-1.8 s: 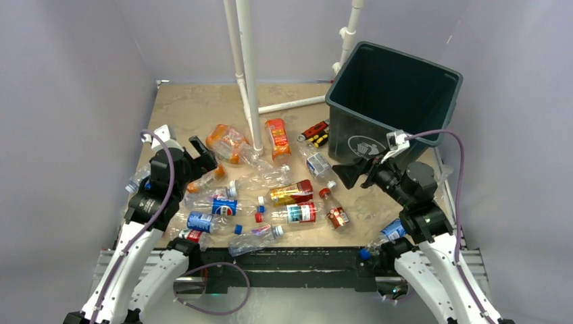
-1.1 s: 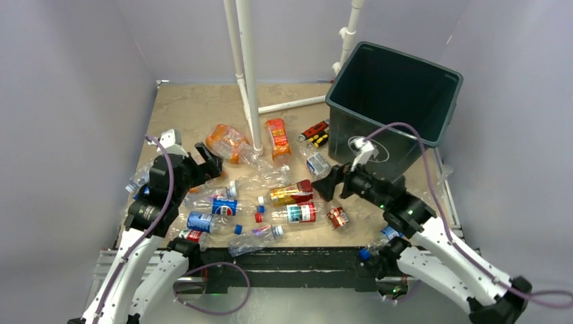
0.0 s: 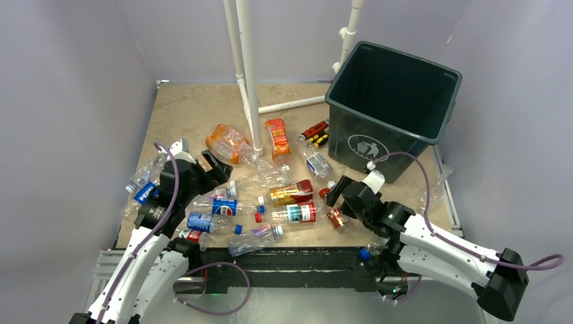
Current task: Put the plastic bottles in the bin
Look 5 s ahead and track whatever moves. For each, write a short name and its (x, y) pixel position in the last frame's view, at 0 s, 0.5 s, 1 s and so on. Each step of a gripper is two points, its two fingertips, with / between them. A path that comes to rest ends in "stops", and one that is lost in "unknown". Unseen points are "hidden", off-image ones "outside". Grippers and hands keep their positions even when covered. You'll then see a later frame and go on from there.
small bottle with red cap and red label: (334, 210) (335, 210) (335, 210) (324, 201) (307, 189) (292, 182) (286, 178) (280, 176) (289, 167) (295, 160) (292, 157)
robot's left gripper: (209, 178)/(231, 167) (217, 179)/(237, 168) (219, 183)/(238, 171) (218, 181)/(238, 170) (215, 151)/(235, 146) (244, 130)/(252, 145) (259, 143)/(263, 161) (271, 143)/(274, 164) (262, 150)/(266, 180) (287, 155)/(291, 186) (293, 160)/(296, 186)
robot's right gripper: (328, 196)/(351, 206) (328, 210)/(351, 219) (328, 211)/(347, 216) (320, 202)/(338, 204) (295, 194)/(304, 182) (285, 191)/(290, 173) (281, 180)/(285, 163) (271, 185)/(274, 168) (288, 173)/(289, 157) (285, 168)/(284, 155) (286, 166)/(284, 154)

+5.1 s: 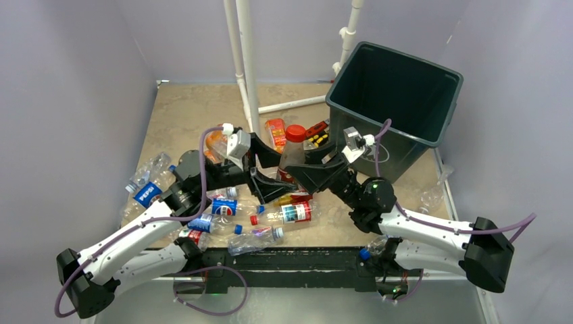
small bottle with red cap and red label: (292, 157) (290, 157) (287, 159) (288, 163) (289, 164) (293, 162) (316, 148) (344, 123) (377, 87) (383, 83) (374, 98)
robot's left gripper: (294, 161)/(297, 185) (291, 167)/(293, 183) (287, 169)/(290, 186) (286, 173)/(289, 190) (287, 174)/(290, 191) (286, 174)/(290, 191) (274, 161)/(282, 191) (229, 150)/(247, 166) (214, 161)/(235, 160) (220, 167)/(241, 165) (221, 173)/(243, 171)
robot's right gripper: (286, 165)/(283, 154) (286, 168)/(287, 152) (298, 157)/(309, 137) (280, 142)/(302, 125) (288, 151)/(306, 136) (287, 148)/(295, 141) (303, 146)/(311, 137) (391, 90)/(403, 89) (388, 59)/(405, 64) (397, 59)/(410, 65) (379, 75)/(394, 81)

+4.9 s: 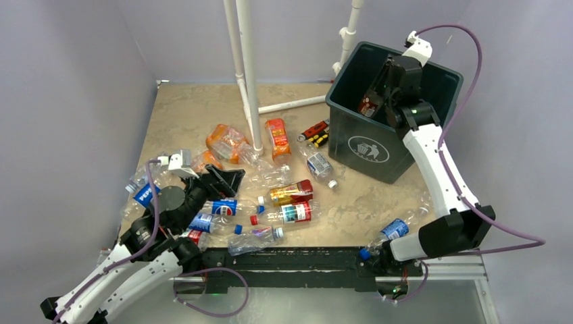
robot's left gripper: (222, 172)/(243, 170) (220, 175)/(243, 173) (216, 175)/(237, 171) (225, 181)/(249, 178) (233, 187)/(256, 185) (236, 190)/(257, 187) (234, 197)/(254, 193) (236, 201)/(256, 197) stops
robot's right gripper: (381, 76)/(394, 80) (378, 63)/(407, 75) (322, 142)/(333, 122) (289, 194)/(305, 178) (287, 228)/(307, 210) (283, 223)/(305, 206) (282, 216)/(304, 201) (287, 211)/(308, 195) (286, 215)/(304, 196) (283, 221)/(298, 202) (279, 222)/(292, 202)

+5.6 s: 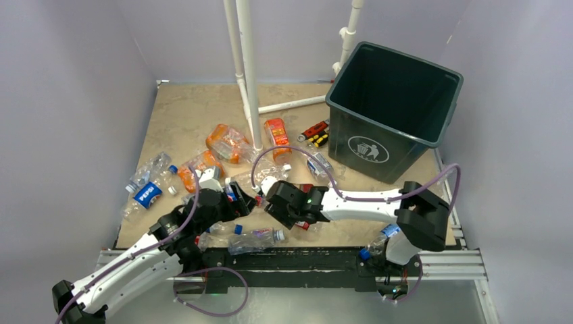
large red-capped bottle with red and white label: (288, 213) (289, 201) (289, 188) (290, 176) (285, 174) (284, 173) (285, 172) (284, 172) (284, 173) (282, 167) (279, 157)
robot's left gripper: (236, 206)/(256, 201) (235, 191)/(255, 186) (244, 164)/(257, 174) (267, 173)/(271, 195) (278, 180)/(280, 200) (283, 181)/(283, 201) (283, 189)/(283, 197) (280, 190)/(280, 199) (282, 189)/(282, 197) (280, 190)/(281, 199) (266, 177)/(274, 196)
robot's right gripper: (284, 219)/(293, 206) (284, 206)/(294, 195) (283, 188)/(290, 178) (283, 181)/(284, 170) (275, 180)/(276, 170) (278, 179)/(278, 169) (280, 183)/(281, 165) (300, 163)/(308, 140) (275, 151)/(294, 132) (283, 142)/(293, 132) (284, 139)/(291, 132)

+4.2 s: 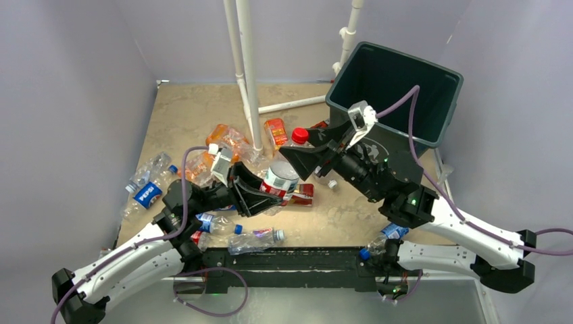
large red-capped bottle with red and white label: (284, 173) (281, 163) (277, 153) (316, 124) (365, 90) (388, 59) (384, 66) (371, 86) (359, 102) stops
robot's left gripper: (282, 189)/(282, 198) (278, 190)/(279, 199) (240, 168)/(252, 181) (211, 167)/(226, 173) (238, 168)/(256, 173) (252, 169)/(266, 175) (254, 170)/(269, 176) (254, 175)/(269, 180) (254, 177)/(269, 181) (243, 182)/(262, 182) (220, 189)/(243, 182)
robot's right gripper: (281, 147)/(298, 130) (283, 140)/(289, 134) (285, 126)/(292, 118) (314, 97)/(324, 91) (383, 57)/(399, 59) (422, 12)/(437, 19) (386, 52)/(397, 55) (373, 69)/(392, 75) (379, 51)/(410, 62) (346, 125)/(366, 104) (275, 197)/(290, 174)

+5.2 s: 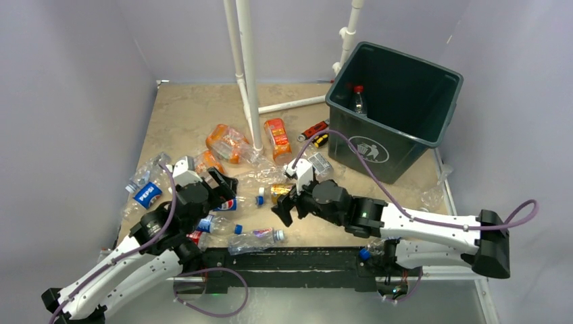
bottle with gold and red label: (287, 193) (285, 196) (284, 200) (283, 206) (282, 208) (283, 202) (284, 185) (282, 180) (280, 179) (276, 183) (272, 187)
clear unlabelled bottle with white cap: (260, 177) (258, 178) (257, 179) (257, 180) (258, 180) (261, 172) (264, 162) stops
robot's left gripper: (213, 190)/(236, 180) (222, 194)/(243, 186) (225, 197)/(245, 189) (232, 198)/(253, 192) (234, 198)/(254, 193) (235, 195)/(254, 191) (243, 175)/(259, 176) (264, 172)/(272, 184) (276, 176)/(278, 195) stops
robot's right gripper: (272, 208)/(291, 187) (283, 195)/(306, 182) (281, 203)/(302, 190) (280, 216)/(299, 202) (284, 219)/(304, 205) (287, 219)/(300, 209) (288, 205)/(300, 193) (285, 202)/(291, 188) (281, 198)/(285, 183) (277, 204)/(279, 189) (273, 214)/(275, 194)

